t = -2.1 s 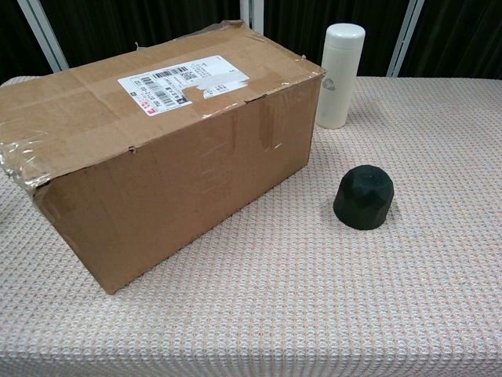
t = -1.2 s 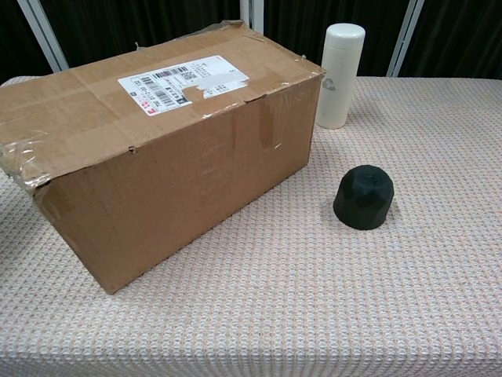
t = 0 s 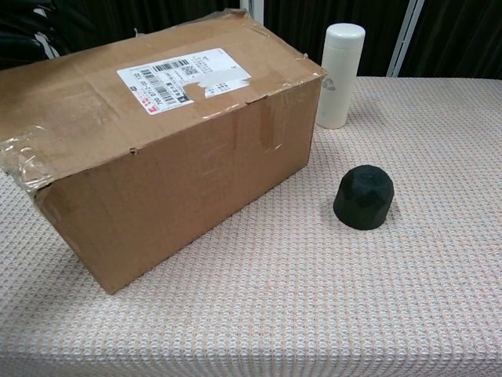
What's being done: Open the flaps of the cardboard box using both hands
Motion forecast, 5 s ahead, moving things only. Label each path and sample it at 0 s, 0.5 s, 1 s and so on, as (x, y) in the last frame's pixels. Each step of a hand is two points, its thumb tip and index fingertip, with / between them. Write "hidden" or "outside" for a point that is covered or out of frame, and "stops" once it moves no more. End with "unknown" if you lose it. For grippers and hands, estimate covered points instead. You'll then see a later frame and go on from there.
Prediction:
brown cardboard box: (161, 137) (158, 126) (165, 135) (180, 171) (180, 171) (180, 171) (180, 171) (170, 164) (162, 155) (163, 155) (164, 163)
left robot hand: (67, 67)/(94, 33) outside outside (114, 58)/(118, 27) outside (82, 112)/(59, 57) (112, 131)/(87, 69) (104, 117)/(89, 46) outside outside outside

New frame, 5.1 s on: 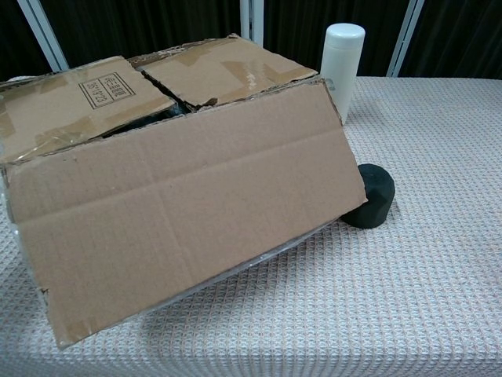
left robot hand: outside (119, 45)/(137, 0) (184, 48)/(203, 60) (153, 49)/(159, 78) outside outside outside outside outside outside outside

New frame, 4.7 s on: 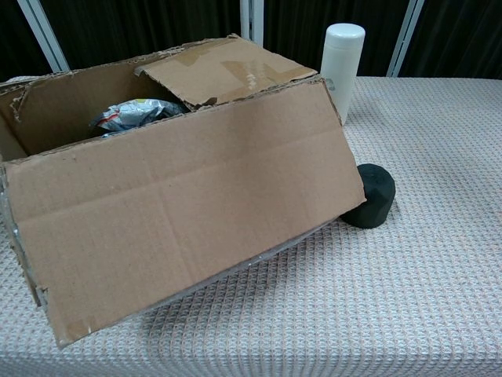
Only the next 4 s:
brown cardboard box: (164, 165) (164, 165) (164, 165) (163, 164) (172, 162) (183, 156) (186, 154) stops
dark green faceted cup: (366, 196) (366, 196) (366, 196) (366, 196) (373, 191) (381, 188) stops
right robot hand: outside (233, 10)/(193, 25) (184, 62)/(177, 103) (174, 76)/(159, 113) (186, 48)/(160, 78) outside outside outside outside

